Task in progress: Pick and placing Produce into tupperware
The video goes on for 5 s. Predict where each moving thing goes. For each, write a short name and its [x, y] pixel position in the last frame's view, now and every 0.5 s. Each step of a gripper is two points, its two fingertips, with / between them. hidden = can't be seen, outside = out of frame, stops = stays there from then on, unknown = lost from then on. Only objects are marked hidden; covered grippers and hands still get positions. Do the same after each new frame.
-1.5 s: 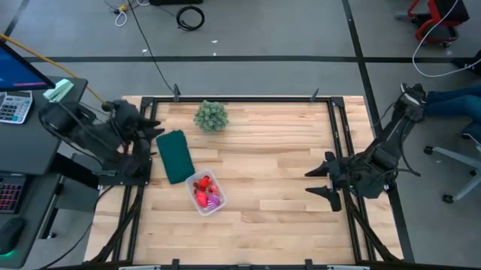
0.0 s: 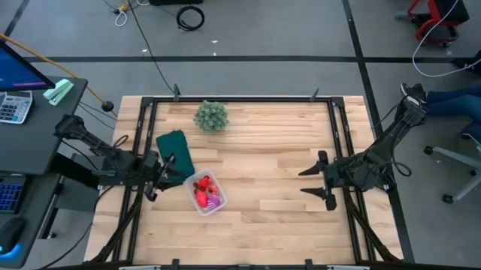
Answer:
robot's left gripper: [186, 176]/[183, 183] [187, 176]/[183, 183] [186, 174]/[182, 181] [180, 168]/[175, 175] [183, 171]/[180, 179] [186, 172]/[183, 179] [188, 159]/[187, 167] [192, 157]/[192, 164] [191, 153]/[191, 159] [182, 150]/[181, 157] [184, 152]/[183, 158]
robot's right gripper: [301, 190]/[299, 175] [302, 188]/[300, 173] [320, 185]/[313, 170] [318, 184]/[312, 171] [313, 188]/[307, 175] [309, 186]/[304, 173] [304, 180]/[300, 167] [297, 168]/[296, 157] stops

